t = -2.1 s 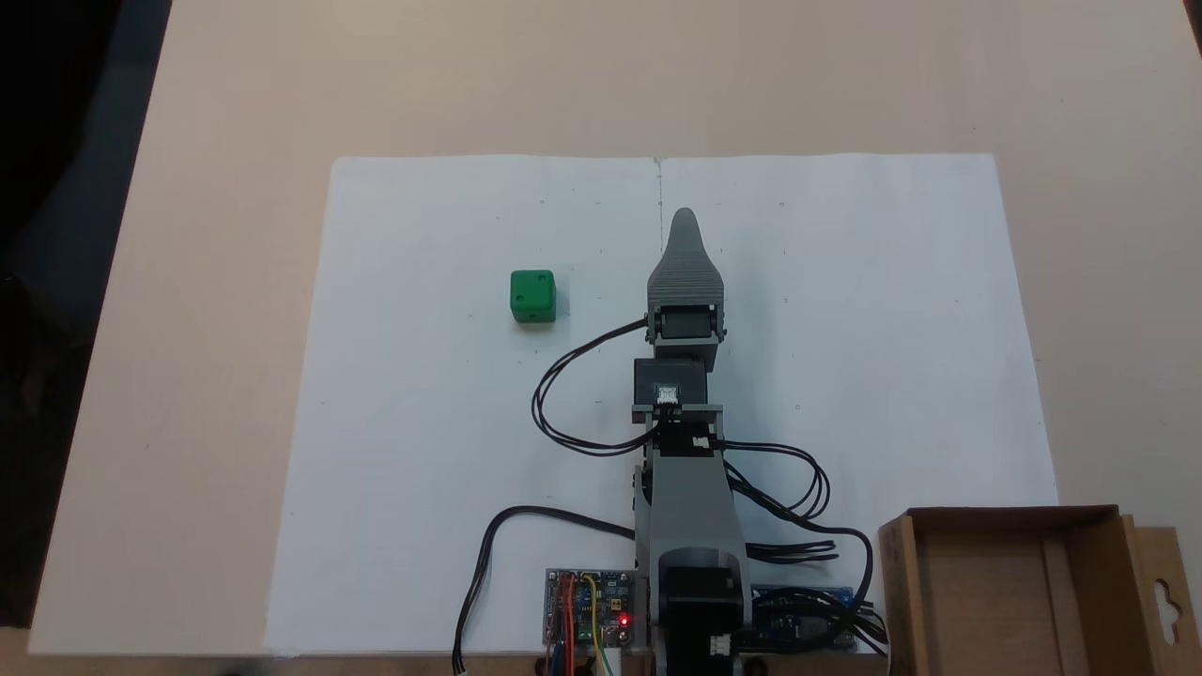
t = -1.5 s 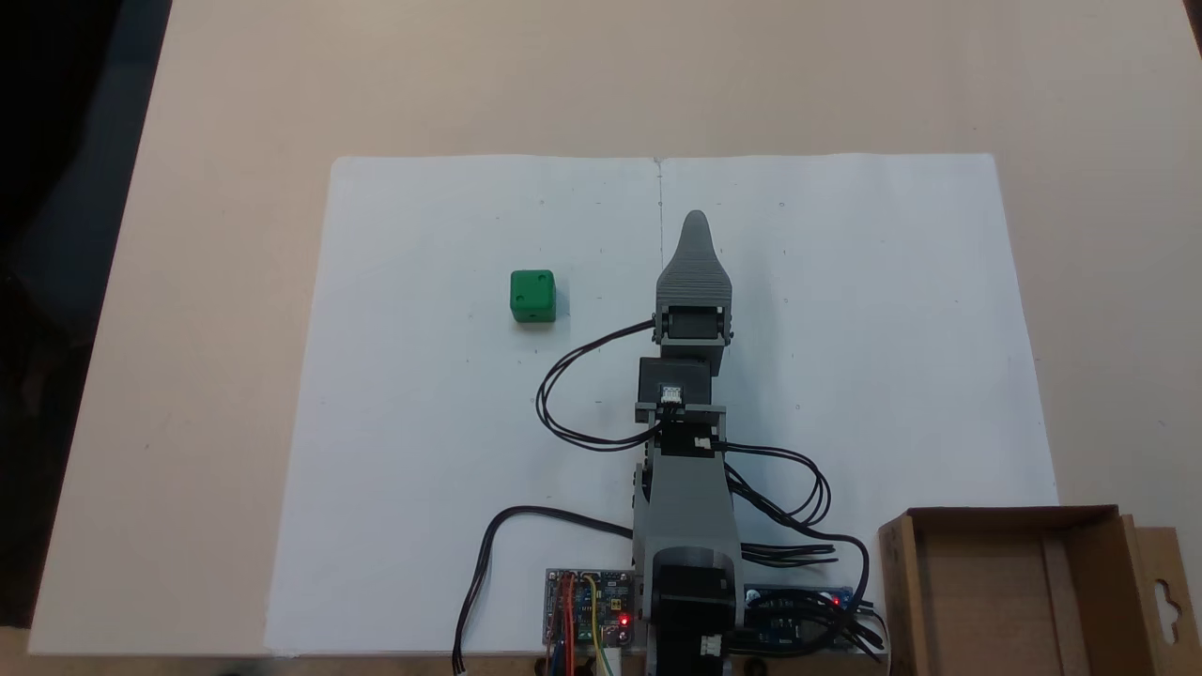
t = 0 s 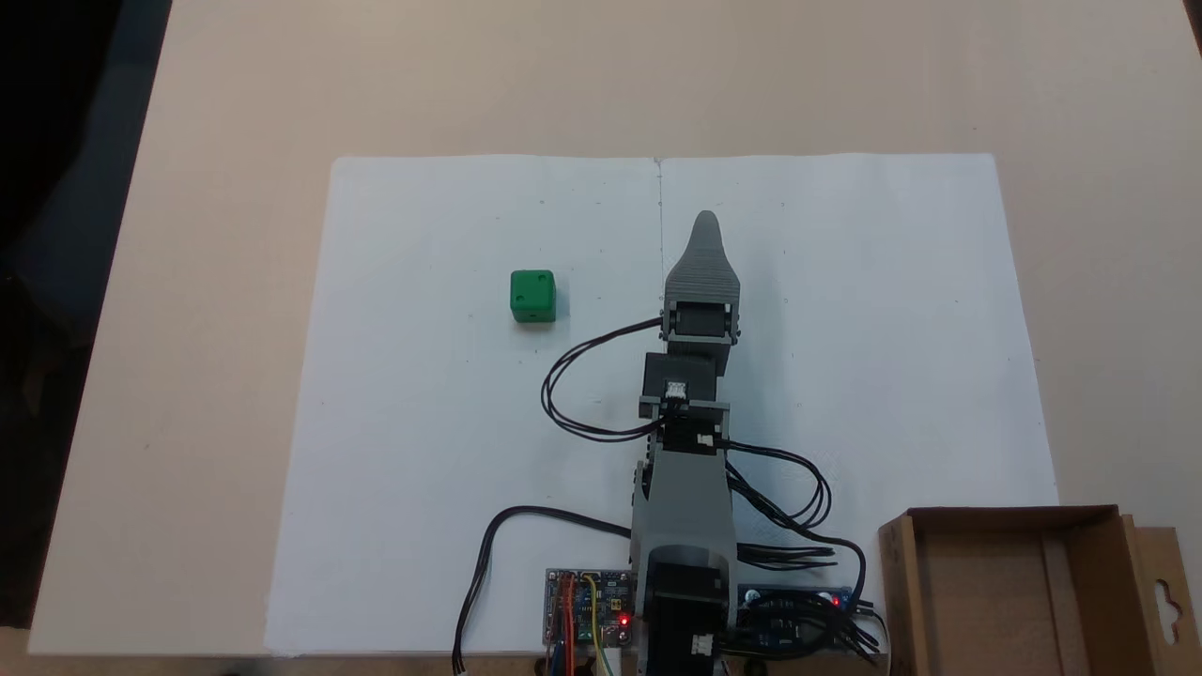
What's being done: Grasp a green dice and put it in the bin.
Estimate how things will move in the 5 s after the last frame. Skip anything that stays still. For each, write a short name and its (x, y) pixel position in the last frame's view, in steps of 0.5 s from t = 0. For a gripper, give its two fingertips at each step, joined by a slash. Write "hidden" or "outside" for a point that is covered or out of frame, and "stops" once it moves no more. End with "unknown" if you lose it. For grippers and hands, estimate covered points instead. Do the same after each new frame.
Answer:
gripper: (710, 215)/(699, 246) (716, 193)/(702, 245) (673, 194)/(647, 257) (593, 227)/(575, 290) (558, 240)/(546, 300) (538, 246)/(529, 304) (531, 260)/(523, 315) (532, 256)/(523, 310) (536, 267)/(527, 320) stops

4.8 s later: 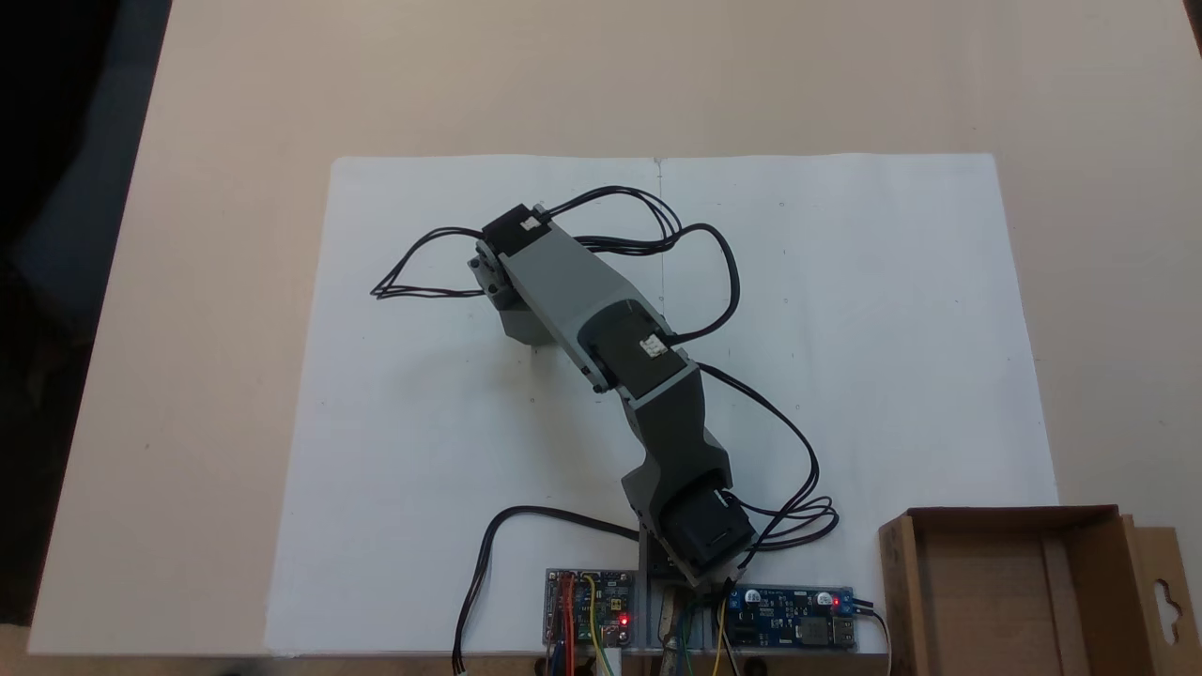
gripper: (536, 273)/(528, 322) (538, 277)/(531, 321) (538, 283)/(531, 323) (534, 296)/(529, 324) (596, 234)/(583, 263) (802, 200)/(774, 224) (1106, 328)/(1060, 342) (1141, 521)/(1090, 523) (1094, 610)/(1048, 611) (1105, 613)/(1030, 616) outside/(1145, 489)

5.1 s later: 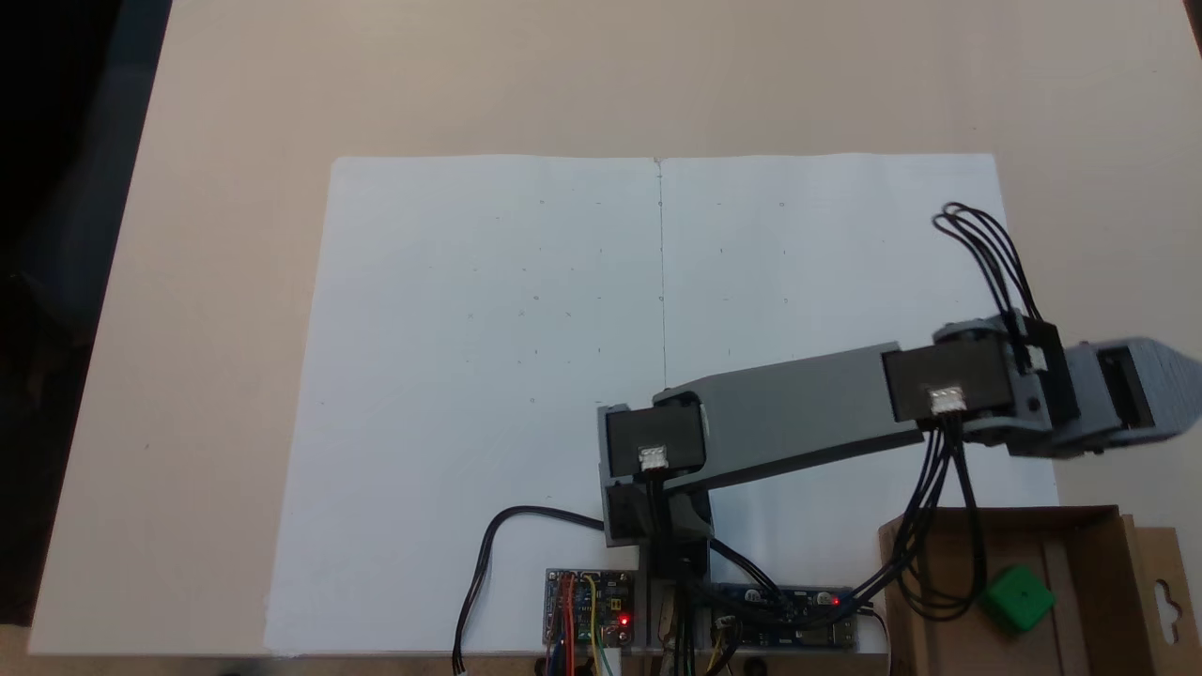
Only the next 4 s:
gripper: outside/(1153, 417) (978, 127)/(913, 180) (744, 195)/(714, 254) (699, 247)/(684, 301) (685, 253)/(672, 300) (683, 228)/(670, 267) (687, 228)/(674, 267) (689, 228)/(676, 267) (696, 223)/(682, 259)

